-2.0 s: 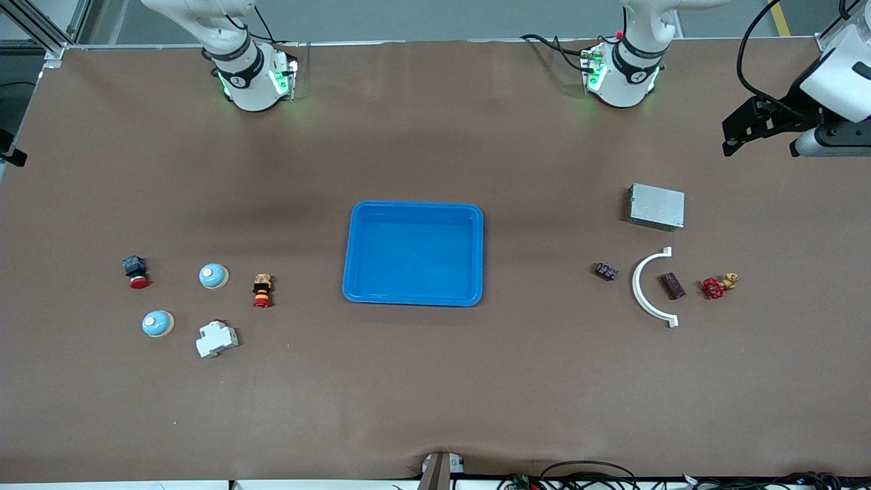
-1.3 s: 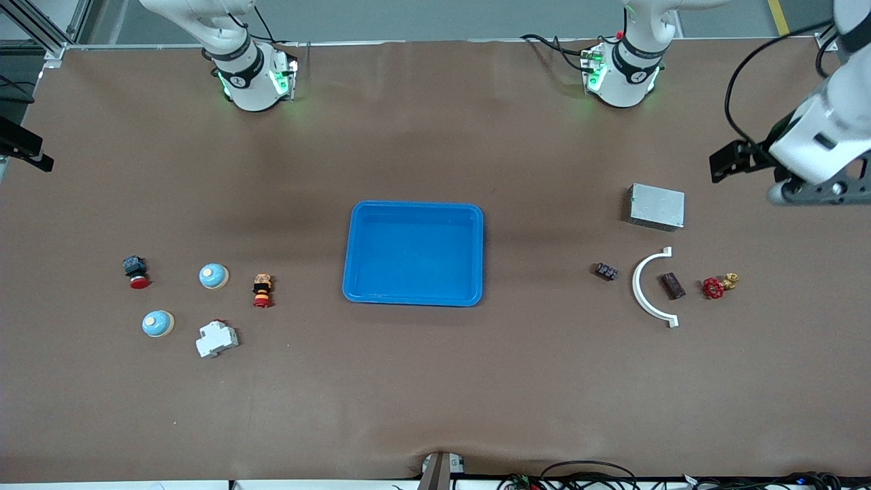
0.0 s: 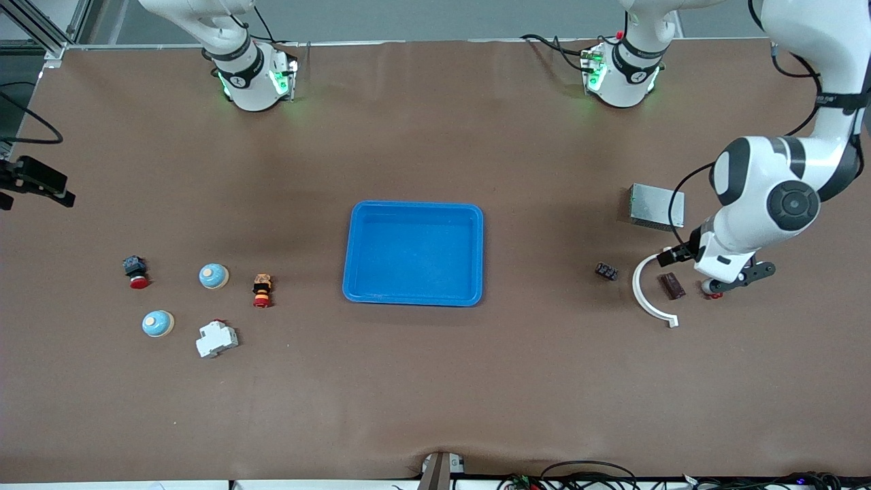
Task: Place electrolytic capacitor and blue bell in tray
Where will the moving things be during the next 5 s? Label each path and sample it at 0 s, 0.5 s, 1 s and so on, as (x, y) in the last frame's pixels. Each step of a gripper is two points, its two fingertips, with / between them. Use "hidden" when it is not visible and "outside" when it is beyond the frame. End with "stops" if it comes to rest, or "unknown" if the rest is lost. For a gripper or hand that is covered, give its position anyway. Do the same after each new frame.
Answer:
dark brown capacitor: (672, 286) (672, 286) (673, 286) (674, 286) (675, 286) hidden hidden hidden hidden hidden (459, 234)
robot's left gripper: (664, 262)/(701, 248) (654, 277)/(685, 264) (660, 285)/(683, 275) (668, 284)/(678, 279) (672, 283)/(682, 279) (625, 278)/(636, 273) (536, 260)/(546, 254) (470, 241)/(479, 235) (447, 232)/(455, 225) (446, 245)/(465, 229) (518, 261)/(546, 234)
robot's right gripper: (15, 205)/(72, 202) (62, 232)/(110, 230) (116, 293)/(161, 289) (146, 306)/(187, 301) (168, 292)/(204, 287) (182, 282)/(217, 279) (184, 283)/(219, 279) (195, 283)/(229, 278) stops

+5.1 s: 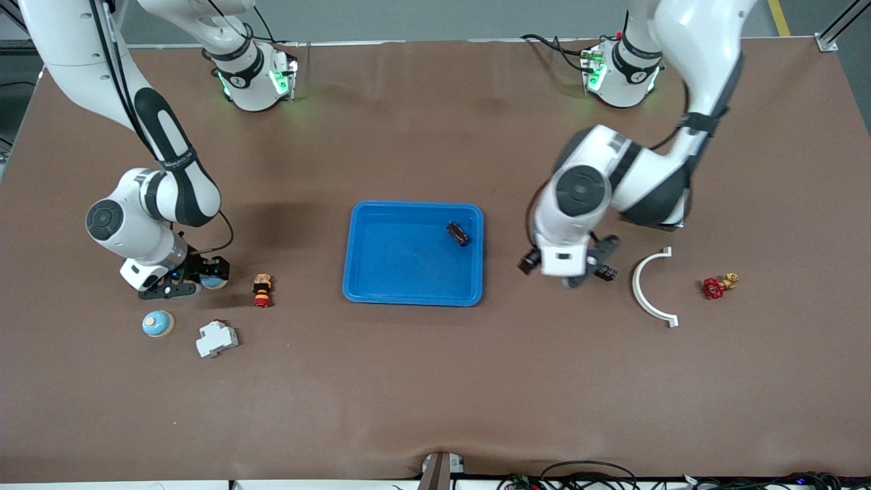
black capacitor: (606, 272) (606, 272) (606, 272) (605, 272) (589, 272) (574, 271) (554, 271) (497, 268) (454, 267) stops
light blue bell: (214, 276) (214, 273) (239, 255) (286, 234) (319, 230) (352, 226) (383, 222) (387, 226) stops
robot's left gripper: (531, 265)/(559, 237) (597, 273)/(622, 244) (613, 275)/(635, 250) (606, 283)/(627, 258) (603, 279)/(619, 261) (598, 276)/(605, 267) (553, 280)/(560, 270) (483, 282)/(489, 271) (452, 274)/(458, 263) (449, 277)/(461, 258) (464, 301)/(481, 270)
robot's right gripper: (198, 280)/(226, 276) (201, 278)/(224, 274) (227, 258)/(251, 257) (275, 233)/(299, 235) (333, 208)/(356, 215) (358, 212)/(380, 220) (372, 218)/(392, 226) (380, 223)/(400, 232) stops

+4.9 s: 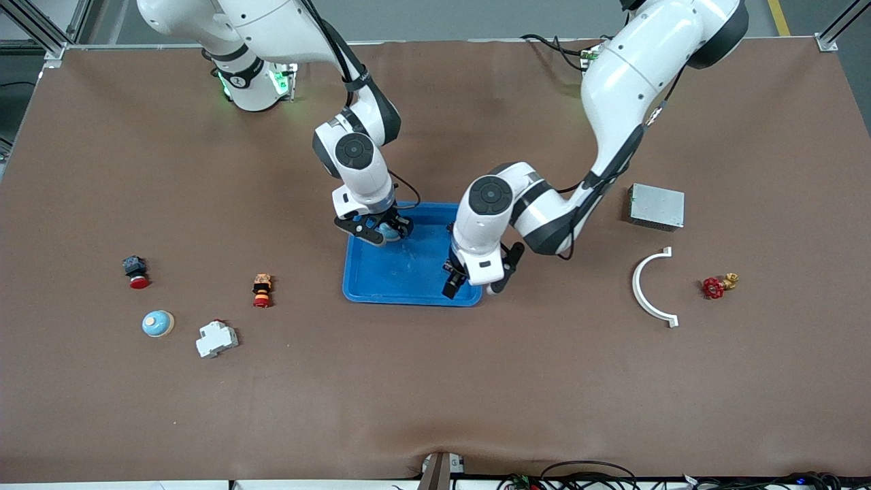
robot's left gripper: (452, 293)/(469, 263) (511, 316)/(533, 284) (581, 325)/(611, 294) (673, 298)/(715, 275) (737, 260)/(790, 244) (737, 197)/(795, 187) (724, 161)/(780, 154) (714, 155)/(771, 150) stops
robot's right gripper: (380, 225)/(403, 234) (375, 224)/(404, 237) (374, 223)/(405, 237) (340, 227)/(376, 239) (249, 248)/(291, 248) (161, 287)/(203, 272) (148, 315)/(187, 294) (139, 327)/(175, 306) (141, 326)/(175, 304) (138, 332)/(171, 310) (139, 336)/(172, 314)

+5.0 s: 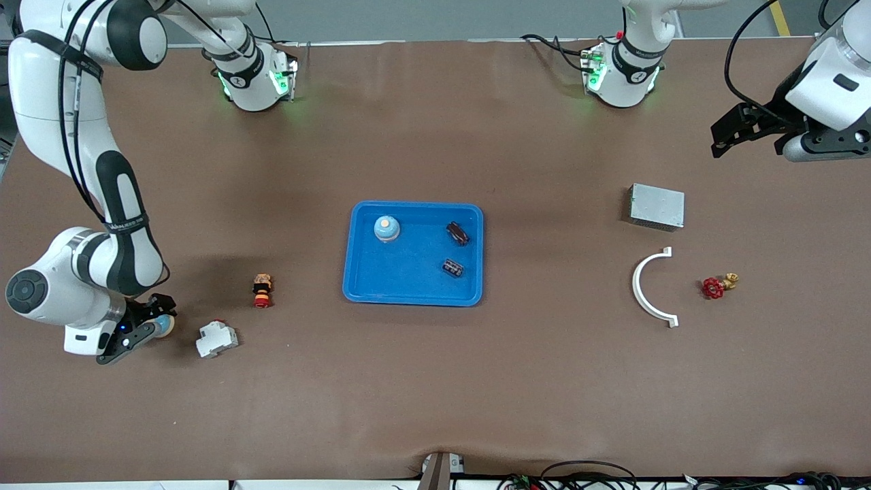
light blue bell: (159, 324) (160, 325) (162, 326) (181, 313) (209, 295) (254, 275) (313, 261) (350, 261) (374, 263) (381, 265) (384, 267)
robot's left gripper: (716, 154)/(773, 150) (714, 156)/(771, 153) (715, 157)/(772, 154) (713, 169)/(769, 165) (711, 171)/(767, 168) (715, 173)/(771, 170) (715, 175)/(772, 172) (713, 175)/(771, 171) (715, 175)/(773, 171) (713, 177)/(769, 173) (711, 180)/(767, 176)
robot's right gripper: (139, 336)/(172, 314) (142, 336)/(170, 315) (149, 335)/(170, 320) (168, 323)/(189, 309) (196, 298)/(220, 290) (236, 276)/(261, 276) (312, 253)/(337, 260) (349, 252)/(371, 261) (364, 258)/(385, 266) (371, 258)/(392, 267) (375, 261)/(396, 271)

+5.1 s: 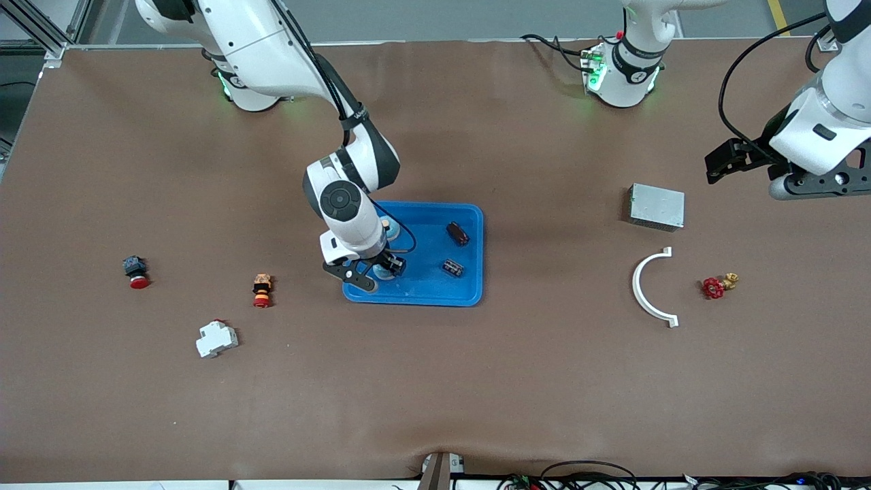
robot's right gripper: (375, 263)/(395, 272) (369, 266)/(390, 275) (370, 268)/(391, 277) (371, 269)/(391, 278) (366, 266)/(396, 280) (366, 267)/(397, 280) (349, 264)/(382, 279) (280, 271)/(322, 280) (193, 283)/(238, 285) (142, 273)/(189, 275) (85, 248)/(134, 252)

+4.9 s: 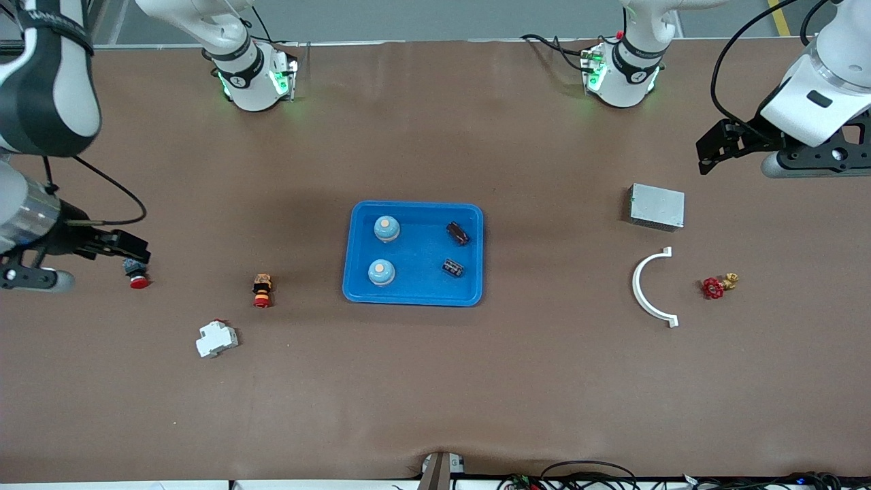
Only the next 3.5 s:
robot's left gripper: (703, 171)/(763, 169) (699, 167)/(759, 166) (708, 145)/(770, 147) (711, 146)/(773, 148) (712, 146)/(774, 148) (713, 146)/(775, 148) stops
robot's right gripper: (99, 256)/(148, 259) (46, 231)/(98, 235) (38, 229)/(91, 229) stops

